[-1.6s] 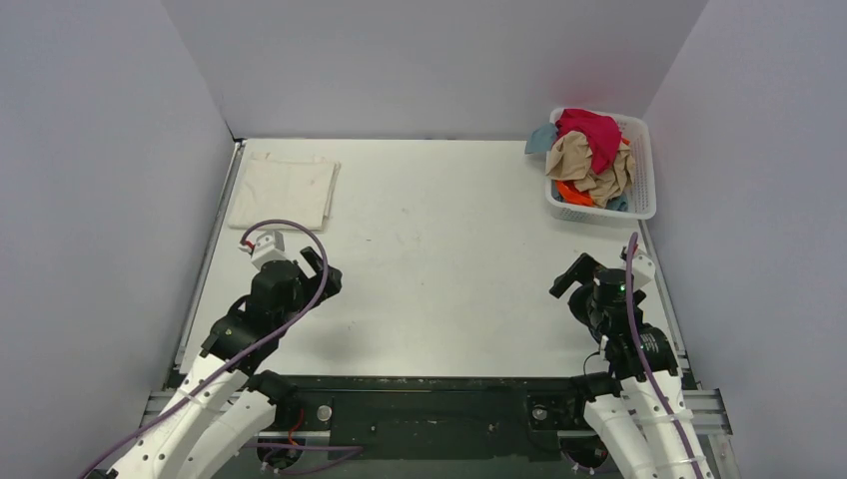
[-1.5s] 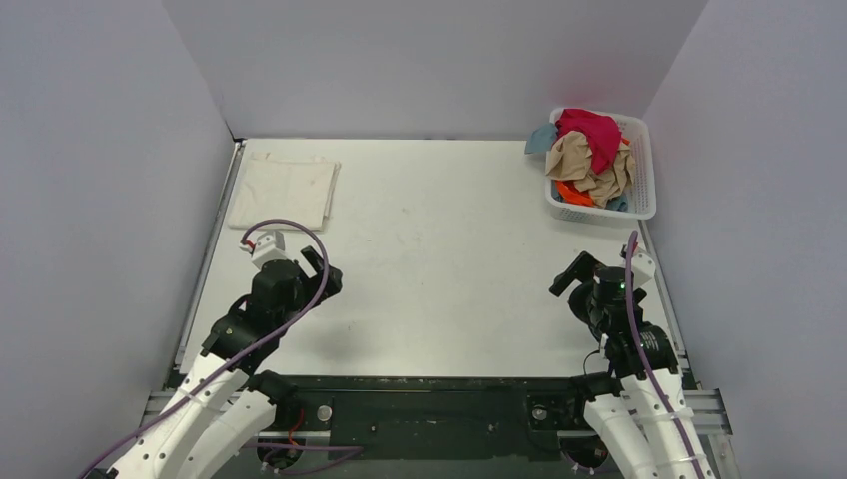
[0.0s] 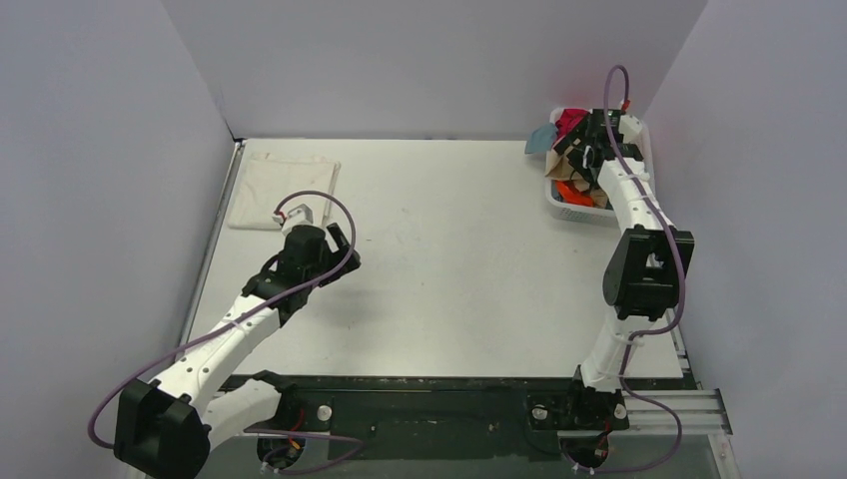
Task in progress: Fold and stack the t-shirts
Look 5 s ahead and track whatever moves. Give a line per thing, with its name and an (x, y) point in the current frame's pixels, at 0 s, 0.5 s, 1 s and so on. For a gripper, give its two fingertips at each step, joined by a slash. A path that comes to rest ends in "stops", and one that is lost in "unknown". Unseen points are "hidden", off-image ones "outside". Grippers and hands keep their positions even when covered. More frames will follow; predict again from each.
tan t-shirt: (592, 168) (594, 167) (597, 165) (610, 162) (628, 142) (572, 148) (418, 232) (448, 280) (450, 282) (450, 282) (451, 270)
robot's left gripper: (326, 270)/(357, 254) (327, 269)/(357, 253) (331, 270)/(361, 254) (332, 268)/(363, 252) (331, 264)/(361, 249) (321, 269)/(352, 253) (294, 292)/(326, 272) (319, 310)/(350, 293) (367, 308)/(390, 296) (400, 301)/(401, 301) (394, 296)/(394, 296)
robot's right gripper: (563, 149)/(585, 169) (571, 156)/(575, 161) (591, 149)/(592, 150) (623, 139)/(625, 141) (660, 89)/(663, 90) (566, 71)/(568, 72) (433, 192)/(434, 191) (479, 257)/(516, 261) (469, 286)/(501, 275) (448, 274)/(474, 257) (453, 259)/(453, 259)

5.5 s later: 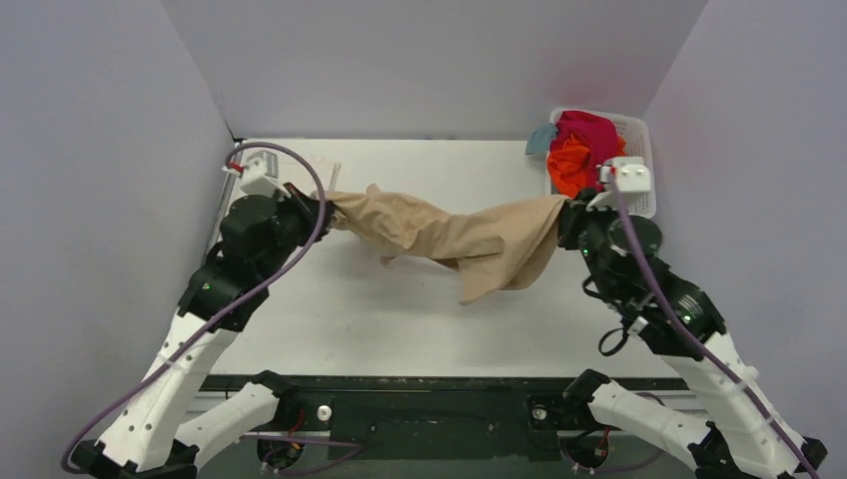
tan t-shirt: (454, 237) (417, 251) (425, 250) (439, 246) (415, 261) (425, 274) stops
robot's left gripper: (332, 203)/(332, 203) (259, 182)/(259, 182) (269, 166)/(269, 166) (216, 176)/(216, 176) (347, 147)/(350, 146) (361, 185)/(391, 181) (367, 295)/(401, 293) (359, 387)/(388, 385) (363, 378)/(388, 376) (363, 375)/(374, 374) (365, 356)/(365, 356)
robot's right gripper: (547, 191)/(547, 191) (579, 175)/(579, 175) (574, 174)/(574, 174) (596, 201)/(596, 201) (566, 200)/(567, 201) (541, 215)/(571, 230) (559, 262)/(591, 284) (554, 282)/(584, 304) (553, 285)/(583, 306) (556, 284)/(585, 306) (558, 292)/(586, 313)

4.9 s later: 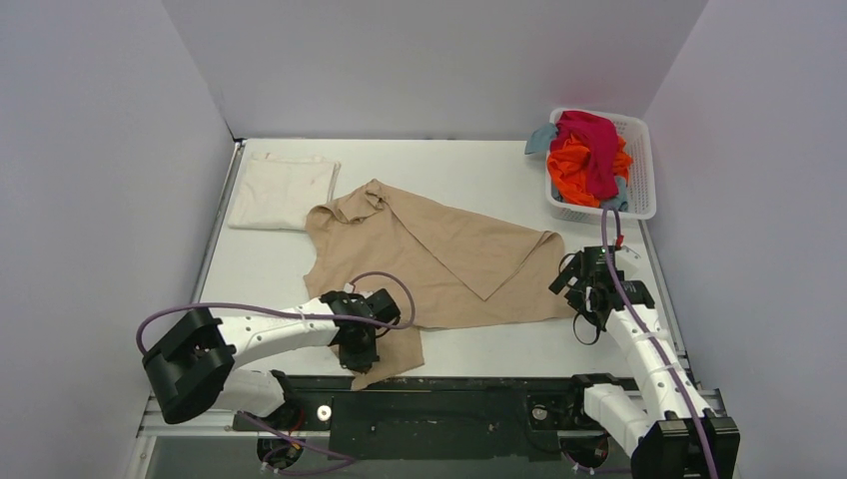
tan t-shirt: (422, 271) (422, 266) (422, 266) (417, 253) (425, 234) (414, 252) (402, 286) (403, 302) (427, 288) (439, 277) (443, 271)
robot's left gripper: (365, 370)/(365, 370) (368, 332)/(368, 332) (358, 334)/(358, 334) (349, 327)/(349, 327) (308, 229)/(308, 229) (201, 148)/(201, 148) (115, 148)/(115, 148) (145, 174)/(145, 174) (245, 161)/(245, 161) (312, 155)/(312, 155) (334, 156)/(334, 156)
robot's right gripper: (556, 288)/(585, 309) (557, 310)/(579, 326) (555, 304)/(572, 316) (557, 300)/(557, 300) (584, 215)/(584, 215) (653, 166)/(653, 166) (688, 185)/(688, 185) (673, 233)/(673, 233) (634, 224)/(634, 224) (581, 202)/(581, 202) (557, 185)/(557, 185)

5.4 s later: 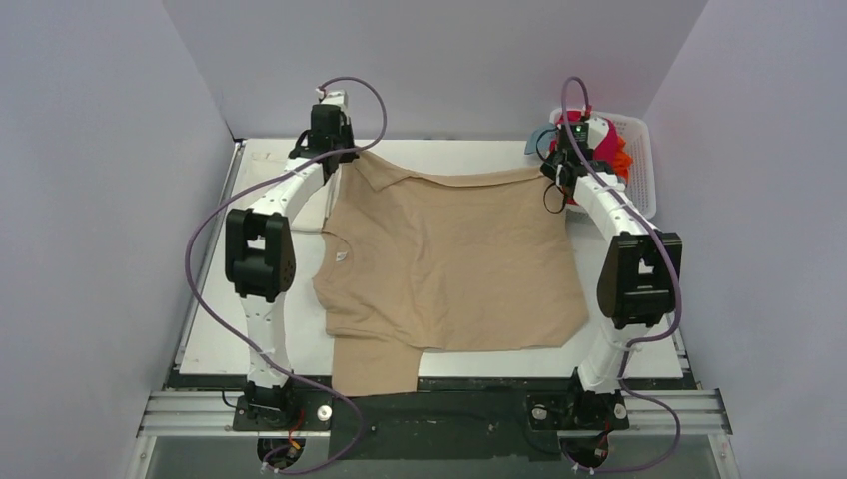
tan t-shirt: (445, 267) (445, 266) (445, 267) (445, 266) (445, 263) (445, 261) (445, 259) (445, 258) (445, 273) (443, 285) (441, 294)
robot's left gripper: (350, 147)/(350, 147) (337, 143)/(366, 139) (357, 186)/(386, 179) (377, 195)/(401, 182) (389, 183)/(410, 168) (404, 131)/(419, 114) (401, 142)/(425, 130) (367, 221)/(397, 210) (347, 281)/(377, 268) (325, 329)/(357, 312) (352, 245)/(382, 229)
robot's right gripper: (549, 164)/(549, 164) (526, 151)/(552, 161) (485, 185)/(512, 194) (485, 219)/(511, 227) (486, 227)/(512, 234) (487, 221)/(512, 229) (484, 222)/(510, 228) (479, 262)/(507, 266) (485, 289)/(513, 293) (488, 321)/(518, 325) (475, 264)/(506, 269)

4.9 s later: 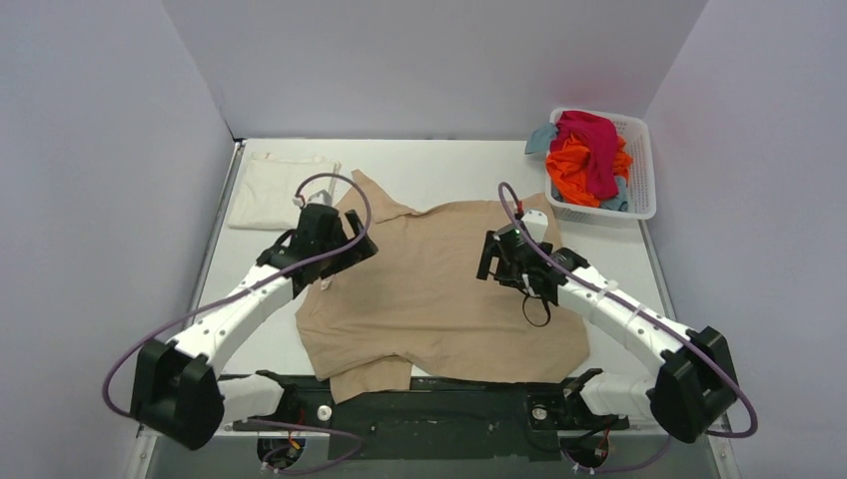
robot's left gripper: (344, 263)/(376, 247) (373, 223)/(399, 208) (375, 220)/(401, 205) (389, 198)/(413, 183) (398, 179)/(420, 163) (393, 193)/(414, 182) (393, 193)/(397, 191) (399, 176)/(399, 176) (426, 177)/(428, 176) (415, 160)/(442, 155) (367, 202)/(398, 196)
robot's right gripper: (480, 270)/(512, 275) (468, 276)/(497, 278) (468, 278)/(497, 278) (468, 275)/(496, 274) (467, 273)/(495, 272) (469, 271)/(496, 270) (469, 271)/(496, 270) (469, 271)/(496, 270) (472, 267)/(499, 267) (475, 267)/(502, 267) (486, 256)/(515, 260)

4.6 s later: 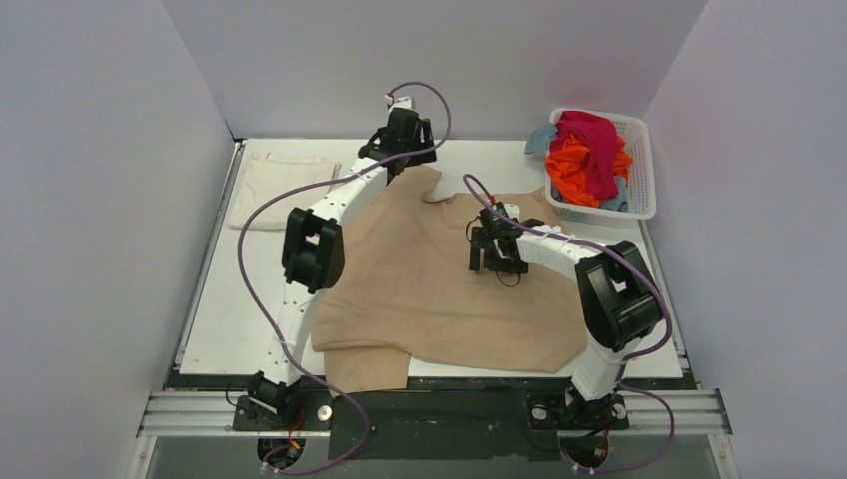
tan t-shirt: (442, 281) (440, 279) (436, 273) (432, 254) (433, 241) (433, 240) (433, 239) (433, 239) (433, 245) stops
robot's left gripper: (404, 155)/(433, 149) (364, 220)/(395, 213) (353, 219)/(381, 209) (346, 197)/(372, 184) (351, 186)/(378, 174) (342, 251)/(376, 239) (322, 363)/(354, 346) (339, 361)/(357, 351) (353, 359)/(353, 359) (355, 372)/(355, 372) (356, 357)/(356, 357)
robot's right gripper: (478, 269)/(505, 270) (490, 250)/(519, 255) (491, 234)/(519, 240) (485, 197)/(511, 207) (485, 186)/(511, 195) (516, 239)/(549, 251) (550, 298)/(573, 313) (550, 302)/(558, 308) (555, 315)/(555, 315) (553, 323)/(553, 323) (495, 263)/(509, 266)

